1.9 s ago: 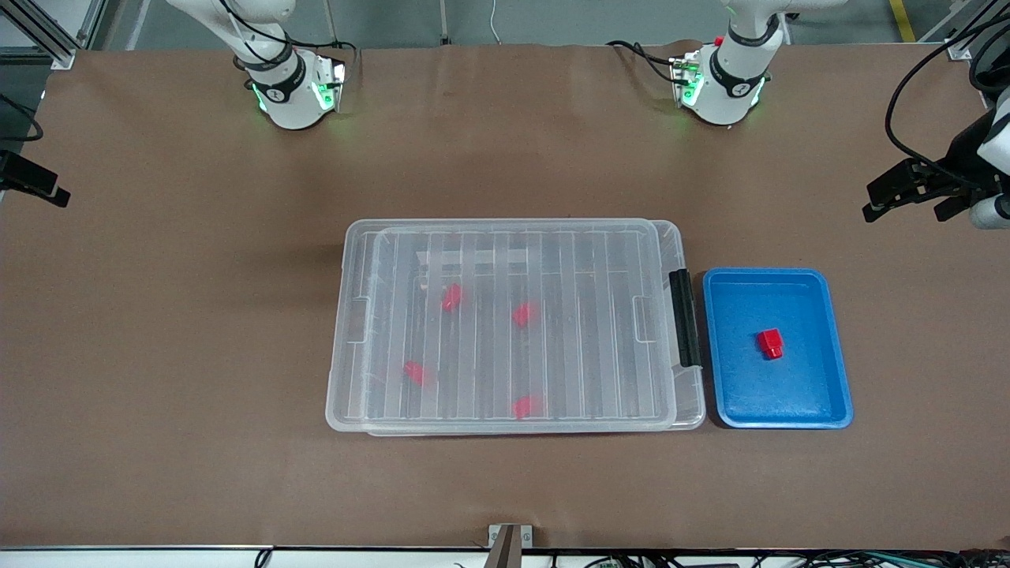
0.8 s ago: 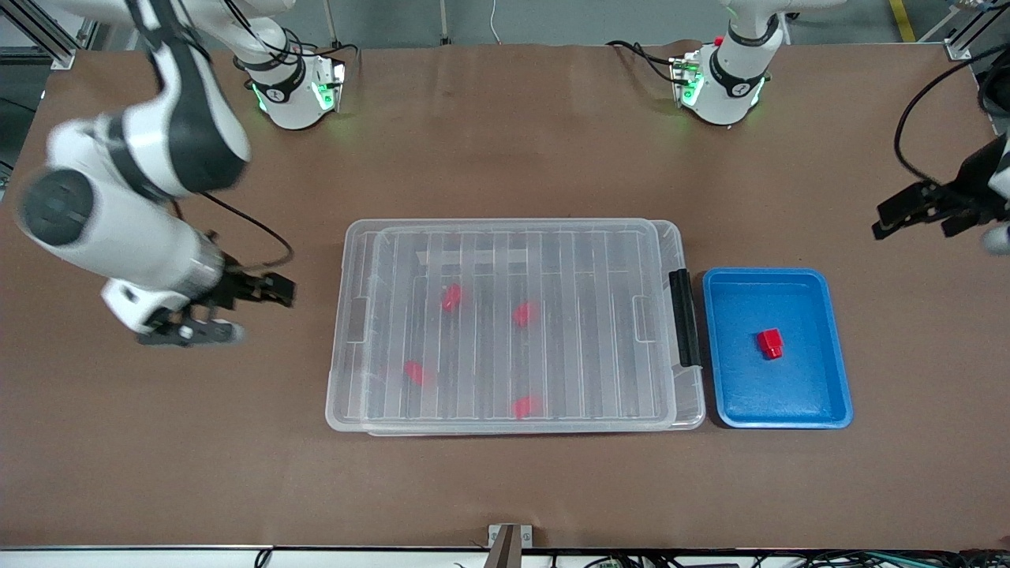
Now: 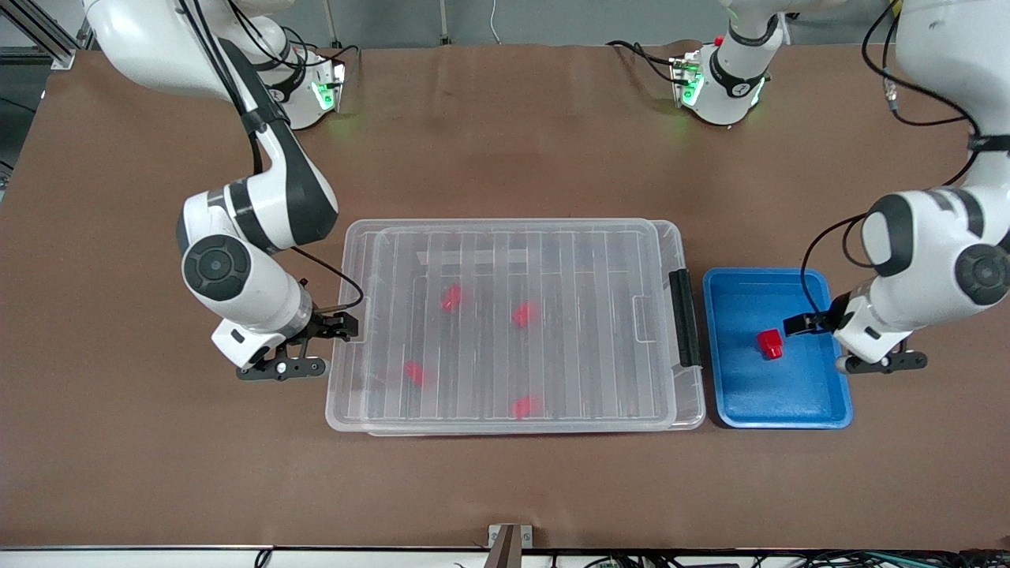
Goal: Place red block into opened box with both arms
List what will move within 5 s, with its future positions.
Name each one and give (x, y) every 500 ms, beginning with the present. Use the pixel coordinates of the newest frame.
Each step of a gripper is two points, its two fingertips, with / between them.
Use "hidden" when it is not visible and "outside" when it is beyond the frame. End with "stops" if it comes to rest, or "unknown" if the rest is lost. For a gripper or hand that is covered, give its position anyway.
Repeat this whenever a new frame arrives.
clear plastic lid: (502, 323) (502, 323) (479, 324) (455, 325) (424, 326) (403, 327) stops
red block: (770, 344) (770, 344) (779, 348) (788, 353) (798, 348) (748, 327) (686, 316) hidden hidden (603, 346) (603, 346)
robot's left gripper: (789, 331)/(835, 327) (760, 350)/(801, 344) (753, 346)/(790, 339) (764, 346)/(779, 343) (791, 348)/(809, 346) (732, 321)/(751, 322) (640, 315)/(658, 316) (603, 335)/(619, 337) (594, 339)/(613, 340) (603, 340)/(649, 342) (662, 293)/(716, 298)
robot's right gripper: (295, 340)/(345, 336) (298, 344)/(348, 340) (286, 348)/(337, 343) (252, 356)/(304, 348) (214, 359)/(266, 349) (193, 362)/(245, 350) (151, 335)/(210, 335) (21, 217)/(82, 226) (5, 207)/(64, 214) stops

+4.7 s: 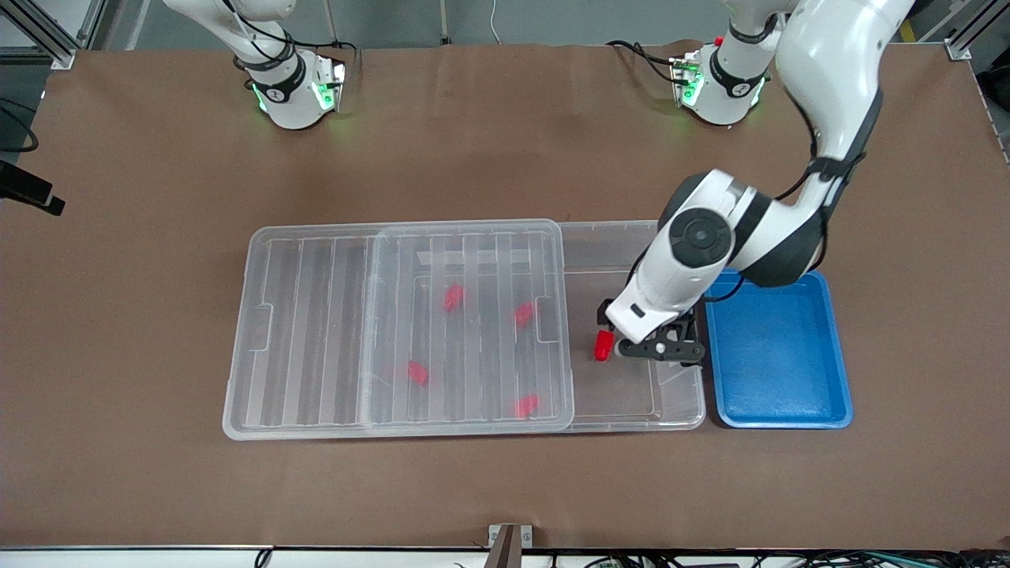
clear plastic lid: (402, 327) (402, 327) (402, 327) (402, 327) (430, 325) (465, 323) (494, 322) (503, 323) stops
robot's left gripper: (612, 326)/(661, 329) (714, 276)/(772, 283) (810, 235)/(876, 240) (833, 224)/(898, 225) (857, 226)/(924, 226) (863, 229)/(930, 229) (862, 234)/(929, 234) (854, 220)/(919, 220) stops
robot's right gripper: outside/(61, 210) (1, 212)/(65, 219) (124, 321)/(157, 318) (221, 343)/(222, 343) (263, 338)/(264, 338) (304, 331)/(304, 331) (329, 327)/(329, 327) (334, 326)/(338, 325) (171, 313)/(215, 313) (27, 217)/(83, 219) (0, 188)/(60, 191)

